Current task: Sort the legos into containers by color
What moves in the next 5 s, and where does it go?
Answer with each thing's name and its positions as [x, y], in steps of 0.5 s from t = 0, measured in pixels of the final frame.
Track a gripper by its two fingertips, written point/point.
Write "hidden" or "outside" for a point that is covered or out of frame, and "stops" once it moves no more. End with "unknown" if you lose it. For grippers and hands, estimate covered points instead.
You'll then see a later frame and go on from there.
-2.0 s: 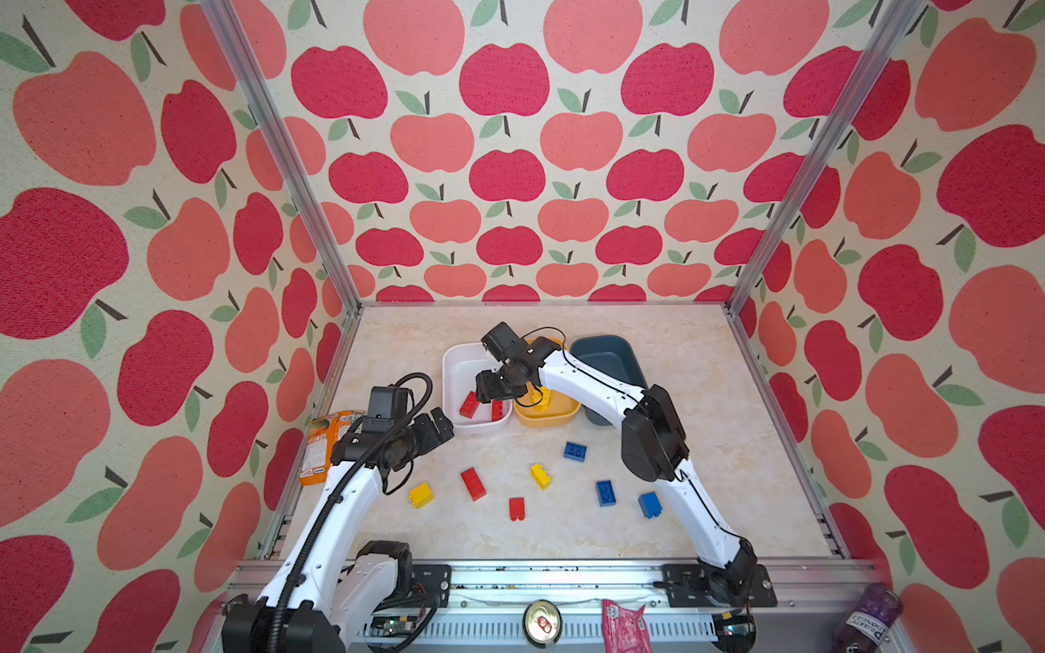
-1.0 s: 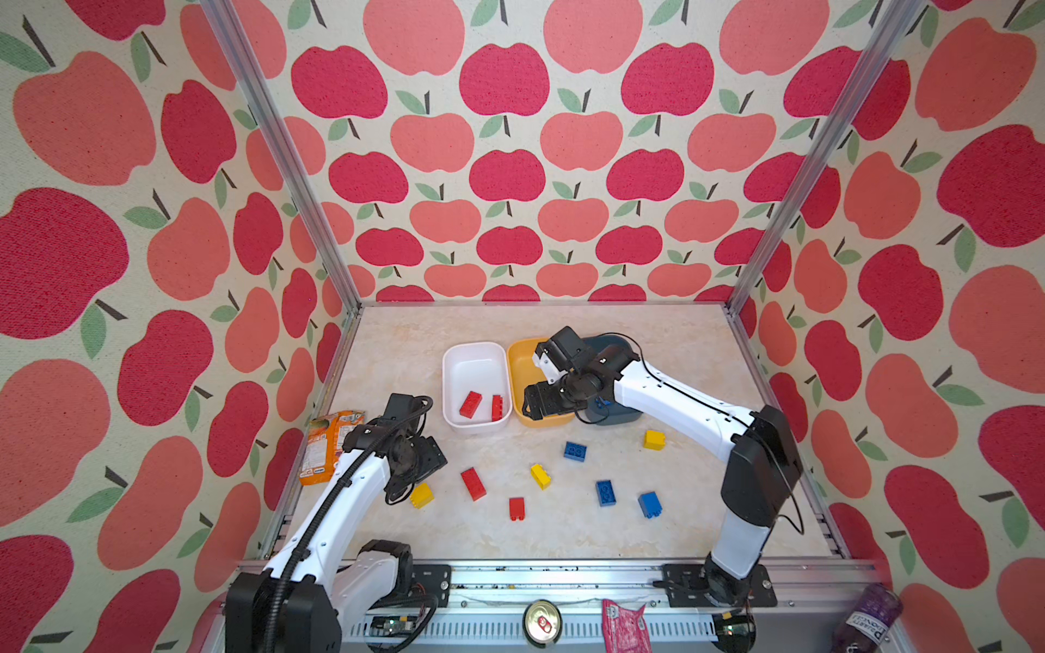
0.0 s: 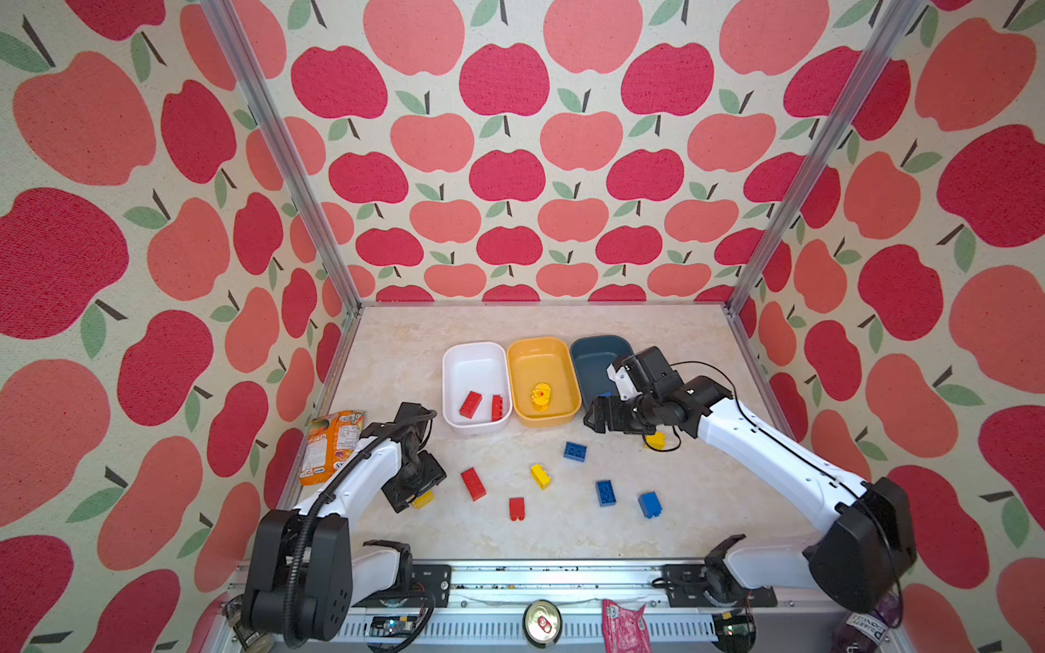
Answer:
yellow lego brick: [420, 495] [424, 489] [442, 460] hidden hidden hidden hidden [527, 375] stops
robot's left gripper: [408, 504]/[436, 484] [415, 498]/[431, 485] [434, 458]/[452, 449] [476, 404]/[494, 398] [520, 370]/[537, 368] [525, 365]/[543, 364] [518, 366]/[547, 364] [515, 360]/[548, 357] [499, 370]/[534, 361] [475, 387]/[510, 374] [470, 391]/[504, 377]
robot's right gripper: [585, 421]/[617, 423] [585, 423]/[618, 426] [585, 426]/[622, 431] [591, 426]/[628, 433] [596, 427]/[634, 435] [598, 426]/[636, 434] [598, 427]/[636, 436] [613, 454]/[652, 463] [629, 481]/[667, 487] [628, 498]/[665, 500] [633, 502]/[656, 503]

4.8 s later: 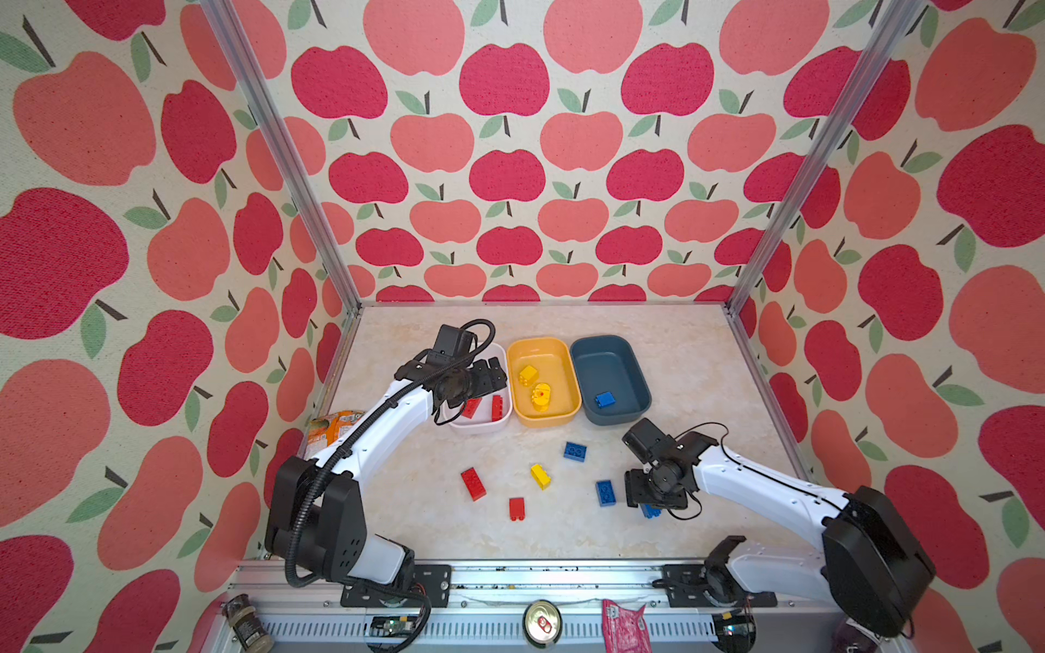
bright blue lego brick: [650, 504] [643, 484] [635, 464] [630, 420] [626, 393] stops
robot's left gripper: [472, 391]/[506, 377] [467, 393]/[501, 378] [460, 397]/[494, 381] [450, 405]/[484, 387] [440, 416]/[474, 396] stops
robot's right gripper: [629, 500]/[660, 502] [638, 502]/[653, 503] [627, 458]/[642, 459] [622, 397]/[636, 397] [618, 388]/[631, 388] [612, 388]/[633, 386] [613, 386]/[643, 385] [628, 411]/[666, 413] [641, 436]/[678, 440] [638, 437]/[670, 440] [645, 438]/[663, 439]

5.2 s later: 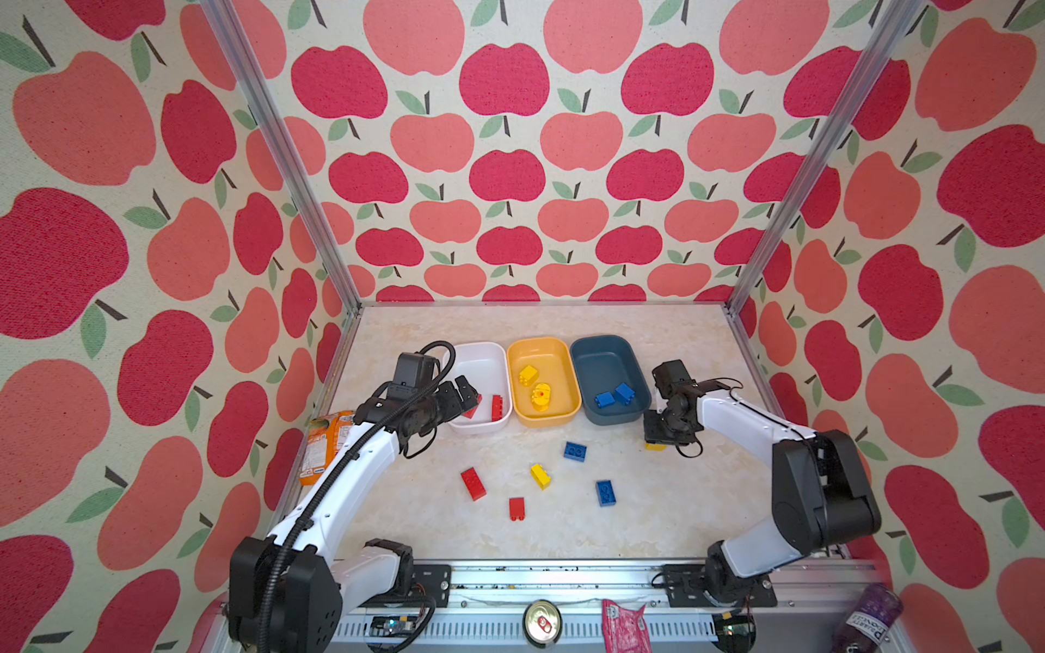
square yellow lego brick: [655, 439] [633, 428] hidden [560, 400] stops
long red lego brick: [473, 483] [473, 483] [473, 483] [473, 483] [473, 483] [473, 483] [473, 483] [473, 483] [475, 483] [479, 460] [487, 408]
robot's left gripper: [442, 414]/[476, 393] [442, 414]/[476, 393] [440, 419]/[474, 399] [438, 424]/[472, 402] [435, 432]/[469, 409] [443, 449]/[478, 427] [458, 472]/[487, 455] [462, 481]/[487, 466] [468, 485]/[481, 478] [472, 466]/[484, 460] [480, 406]/[493, 401]
robot's right gripper: [646, 438]/[664, 439] [627, 426]/[646, 426] [572, 396]/[589, 394] [553, 395]/[569, 392] [551, 400]/[572, 396] [557, 395]/[581, 390] [586, 405]/[618, 401] [599, 414]/[632, 413] [601, 417]/[633, 417] [598, 421]/[634, 422] [604, 430]/[642, 436]

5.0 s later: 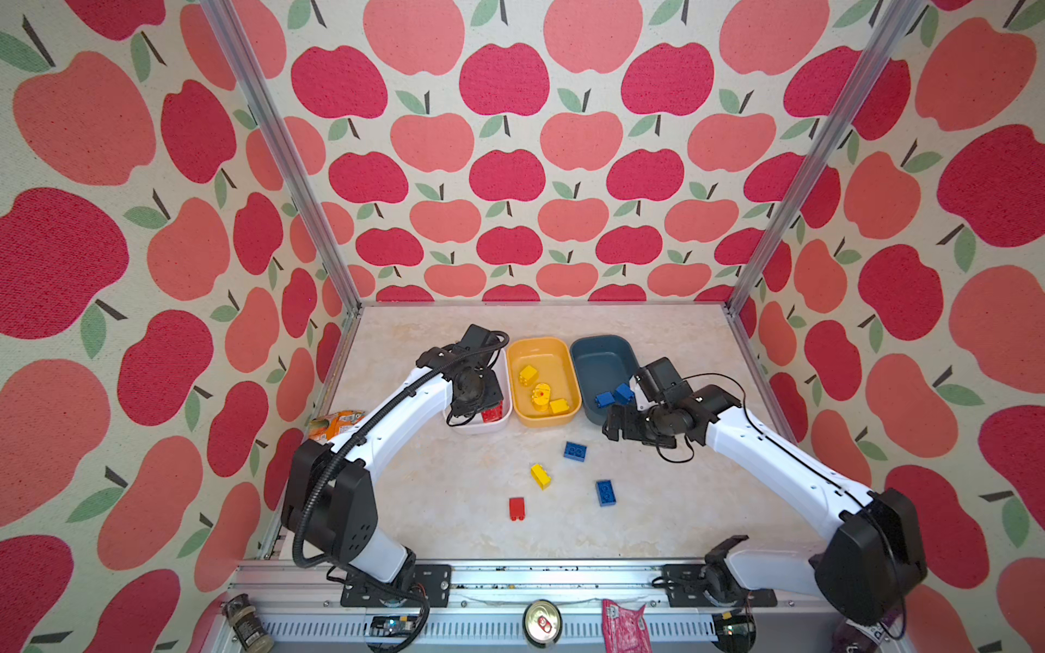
long red lego brick: [487, 408] [483, 382] [482, 373] [483, 380] [483, 380] [483, 380] [483, 380] hidden [483, 380] stops
dark blue lego brick: [606, 491] [606, 491] [606, 491] [606, 491] [606, 491] [606, 491] [606, 490] [605, 485] [601, 462] [604, 405] [603, 379]
robot's left gripper: [480, 406]/[493, 401] [478, 377]/[490, 374] [478, 371]/[489, 368] [474, 373]/[495, 368] [471, 372]/[498, 364] [470, 378]/[498, 366] [466, 387]/[495, 372] [463, 393]/[493, 377] [460, 402]/[491, 385] [456, 410]/[489, 392] [452, 417]/[485, 397]
robot's right gripper: [604, 430]/[642, 436] [601, 432]/[640, 438] [600, 431]/[640, 439] [598, 434]/[638, 441] [590, 449]/[628, 451] [583, 478]/[618, 475] [592, 492]/[616, 489] [599, 492]/[613, 490] [590, 458]/[605, 457] [597, 403]/[611, 402] [594, 379]/[607, 378]

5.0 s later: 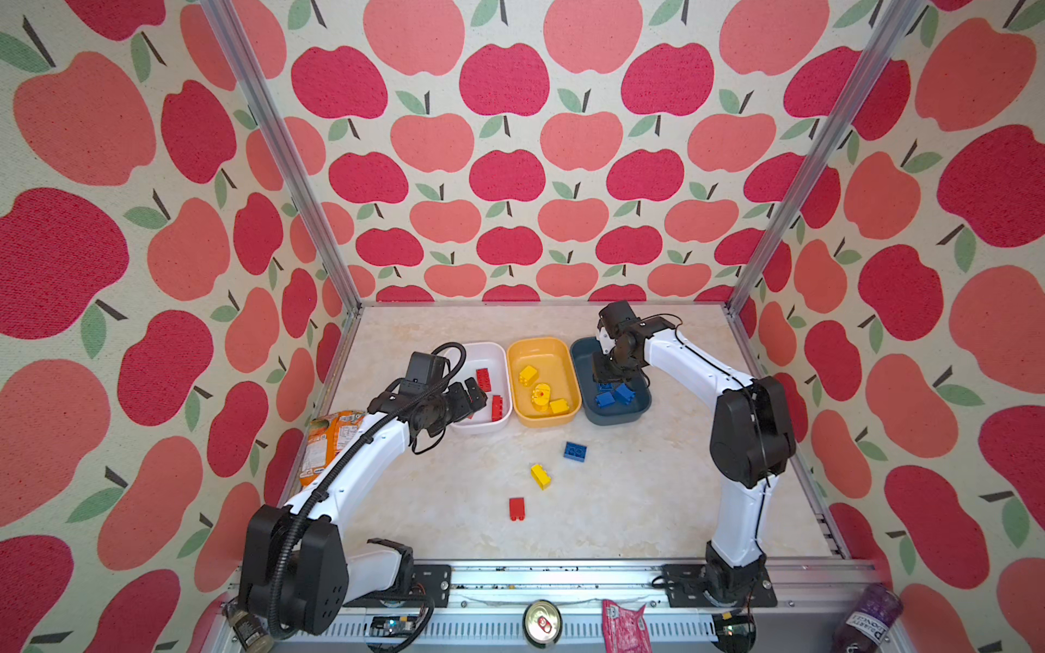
dark blue lego brick: [575, 451] [575, 451] [575, 451] [575, 451] [575, 451] [575, 451] [575, 451] [575, 451] [576, 452] [585, 442] [601, 398]
robot's right gripper: [594, 379]/[607, 378] [588, 375]/[605, 374] [588, 378]/[608, 377] [586, 395]/[613, 394] [568, 428]/[601, 427] [555, 439]/[593, 442] [556, 446]/[590, 451] [560, 448]/[589, 453] [566, 449]/[586, 453] [575, 440]/[596, 443] [592, 395]/[613, 399]

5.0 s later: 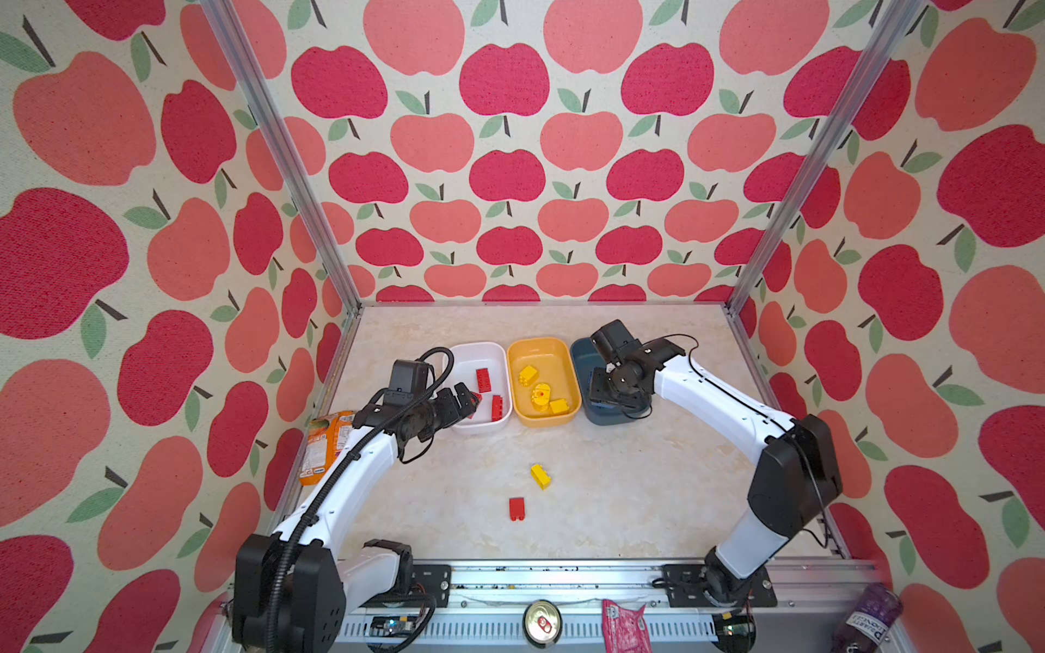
dark blue lego brick: [601, 398] [617, 375] [620, 375] [619, 378] [619, 379] hidden [619, 379] stops
robot's left gripper: [444, 420]/[477, 400] [443, 421]/[475, 399] [441, 421]/[473, 398] [442, 421]/[475, 399] [442, 422]/[475, 400] [446, 426]/[478, 404] [448, 431]/[481, 410] [445, 434]/[478, 414] stops
robot's right gripper: [592, 395]/[613, 399] [606, 374]/[625, 378] [614, 372]/[632, 375] [608, 370]/[632, 373] [600, 374]/[626, 375] [583, 410]/[610, 406] [551, 456]/[578, 447] [536, 479]/[560, 466] [532, 478]/[552, 466] [532, 480]/[545, 471] [536, 478]/[544, 473]

